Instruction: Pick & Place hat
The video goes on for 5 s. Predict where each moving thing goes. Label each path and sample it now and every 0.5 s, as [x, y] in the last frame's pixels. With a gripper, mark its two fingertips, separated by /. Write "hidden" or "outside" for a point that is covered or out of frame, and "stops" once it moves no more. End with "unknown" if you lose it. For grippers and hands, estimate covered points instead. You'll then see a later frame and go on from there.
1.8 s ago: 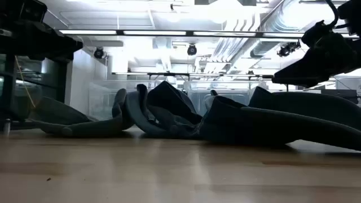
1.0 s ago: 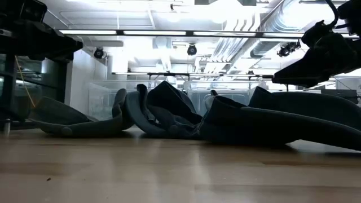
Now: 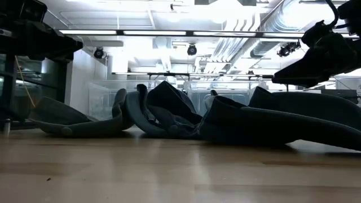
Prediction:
robot's right gripper: [275, 76]/[272, 80] [275, 76]/[272, 80] [275, 75]/[272, 80] [275, 75]/[272, 79] [282, 61]/[275, 75] [293, 56]/[281, 72] [286, 50]/[281, 66] [287, 65]/[288, 83] [270, 74]/[275, 100] [265, 95]/[272, 117] [270, 103]/[274, 113]

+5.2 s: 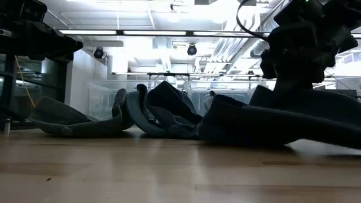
dark blue baseball cap: [282, 118] [274, 87] [249, 14] [237, 3] [235, 16] [229, 31] [222, 47] [215, 63] [213, 71] [213, 77] [214, 83]
robot's right gripper: [272, 107]/[274, 110] [277, 94]/[278, 95] [254, 27]/[254, 28] [242, 5]/[242, 6] [241, 5]/[241, 5] [247, 14]/[247, 14] [241, 37]/[241, 38] [226, 56]/[226, 56] [221, 69]/[221, 69] [220, 64]/[221, 65] [225, 71]/[225, 71]

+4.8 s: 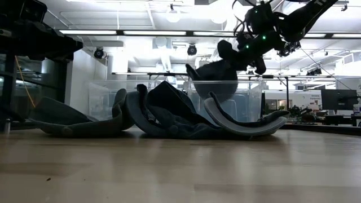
dark blue baseball cap: [213, 81] [215, 87] [218, 93] [222, 99] [225, 104] [227, 107] stops
robot's right gripper: [224, 70]/[224, 70] [228, 76]/[229, 76] [228, 80]/[230, 81] [226, 83]/[231, 85] [226, 86]/[234, 89] [227, 70]/[234, 74] [224, 46]/[227, 52] [235, 38]/[233, 44] [266, 64]/[259, 68] [288, 79]/[277, 80] [290, 88]/[278, 87]

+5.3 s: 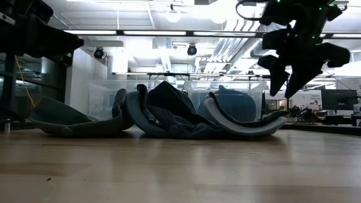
grey baseball cap: [244, 120] [244, 120] [244, 120] [243, 121] [243, 119] [243, 116] [244, 112] [245, 111] [241, 96] [230, 76] [220, 56]
robot's left gripper: [83, 45]/[78, 41] [85, 47]/[81, 42] [89, 52]/[86, 47] [89, 52]/[86, 47] [89, 52]/[86, 47] [88, 52]/[86, 46] [88, 52]/[86, 46] [88, 52]/[86, 46] [88, 52]/[87, 46] [91, 56]/[91, 49] [93, 58]/[93, 50]
robot's right gripper: [285, 98]/[271, 96] [286, 106]/[269, 102] [293, 116]/[275, 110] [283, 116]/[266, 109] [278, 122]/[262, 114] [274, 120]/[260, 113] [268, 117]/[267, 116] [269, 115]/[268, 115] [266, 93]/[265, 93] [254, 54]/[254, 54] [245, 38]/[244, 37]

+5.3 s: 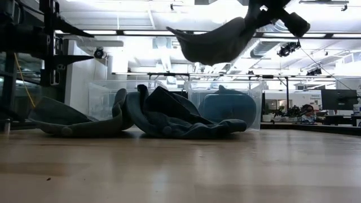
grey baseball cap: [213, 43] [195, 53] [176, 62] [168, 65] [169, 65] [171, 67] [171, 68] [170, 66] [169, 66] [175, 56] [185, 37]
robot's left gripper: [93, 59]/[94, 39] [96, 64]/[100, 42] [104, 64]/[111, 43] [116, 69]/[127, 48] [132, 67]/[145, 46] [140, 61]/[152, 45] [142, 62]/[145, 58] [142, 62]/[143, 61] [143, 62]/[144, 60] [148, 56]/[149, 54] [161, 32]/[161, 31]
robot's right gripper: [238, 35]/[238, 35] [223, 35]/[222, 34] [207, 51]/[206, 50] [201, 53]/[201, 52] [202, 52]/[201, 51] [203, 55]/[202, 54] [205, 56]/[204, 55] [205, 56]/[201, 53] [214, 53]/[205, 45] [241, 59]/[233, 54] [262, 32]/[258, 35]

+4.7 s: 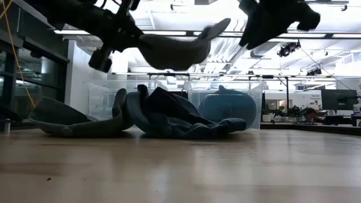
grey baseball cap: [178, 48] [189, 29] [180, 35] [171, 41] [161, 44] [139, 41] [134, 51] [134, 63] [130, 80] [121, 95] [117, 101]
robot's left gripper: [155, 45]/[155, 43] [163, 28]/[163, 26] [157, 34]/[158, 33] [148, 30]/[149, 29] [140, 32]/[140, 31] [118, 29]/[119, 29] [117, 38]/[118, 37] [120, 55]/[120, 54] [116, 70]/[117, 70] [114, 84]/[116, 83] [113, 85]/[118, 82]
robot's right gripper: [248, 48]/[242, 45] [268, 21]/[265, 27] [268, 16]/[267, 24] [263, 19]/[264, 27] [260, 20]/[262, 27] [252, 29]/[254, 35] [238, 30]/[240, 36] stops

